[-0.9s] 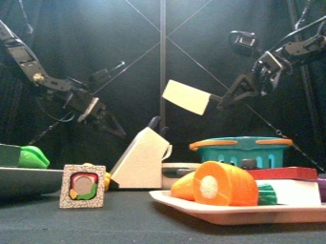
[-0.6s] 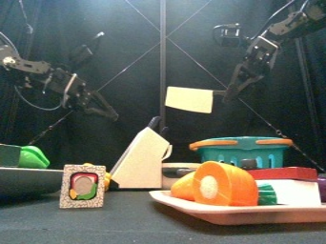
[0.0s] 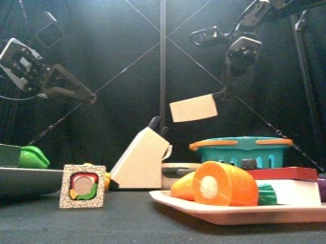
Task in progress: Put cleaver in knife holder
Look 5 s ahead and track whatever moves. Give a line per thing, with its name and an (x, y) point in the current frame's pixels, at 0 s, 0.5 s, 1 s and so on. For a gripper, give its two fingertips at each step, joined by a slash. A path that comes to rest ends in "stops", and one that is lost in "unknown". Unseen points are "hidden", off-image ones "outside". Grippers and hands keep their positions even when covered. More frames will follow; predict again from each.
toy cleaver with black handle: (197, 106) (187, 112) (184, 109) (182, 115) (180, 120) (180, 121) (180, 120) (178, 119) (177, 122) (170, 124) (163, 123)
beige knife holder: (143, 160) (143, 160) (143, 160) (143, 160) (143, 160) (142, 160) (142, 160) (141, 160) (141, 160) (137, 160) (130, 160)
left gripper: (96, 98)/(93, 102) (90, 108)/(87, 113) (89, 109)/(85, 114) (88, 110)/(85, 114) (88, 110)/(85, 115) (87, 112)/(83, 117) (86, 114)/(82, 119) stops
right gripper: (226, 99)/(226, 94) (214, 103)/(214, 98) (207, 99)/(207, 94) (204, 104)/(203, 99) (201, 110)/(200, 104) (202, 111)/(200, 105) (201, 109)/(199, 104) (201, 107)/(199, 102) (200, 111)/(199, 106) (193, 113)/(191, 108) (186, 111)/(184, 106)

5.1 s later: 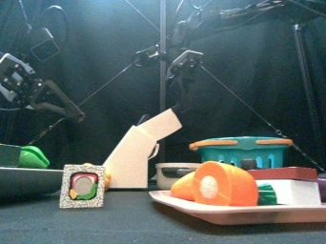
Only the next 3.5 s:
toy cleaver with black handle: (162, 123) (155, 117) (153, 119) (156, 123) (158, 125) (159, 127) (155, 125) (146, 125)
beige knife holder: (129, 159) (123, 159) (120, 159) (121, 159) (124, 158) (127, 157) (126, 157) (123, 158)
left gripper: (85, 116)/(81, 121) (93, 118)/(90, 123) (101, 122)/(98, 126) (112, 133)/(109, 137) (121, 132)/(118, 135) (129, 131)/(126, 134) (127, 133)/(124, 136) (122, 131)/(119, 134)
right gripper: (184, 111)/(183, 106) (179, 106)/(177, 101) (178, 109)/(177, 104) (183, 113)/(181, 108) (182, 114)/(180, 109) (180, 113)/(179, 107) (171, 104)/(169, 99) (160, 101)/(159, 96)

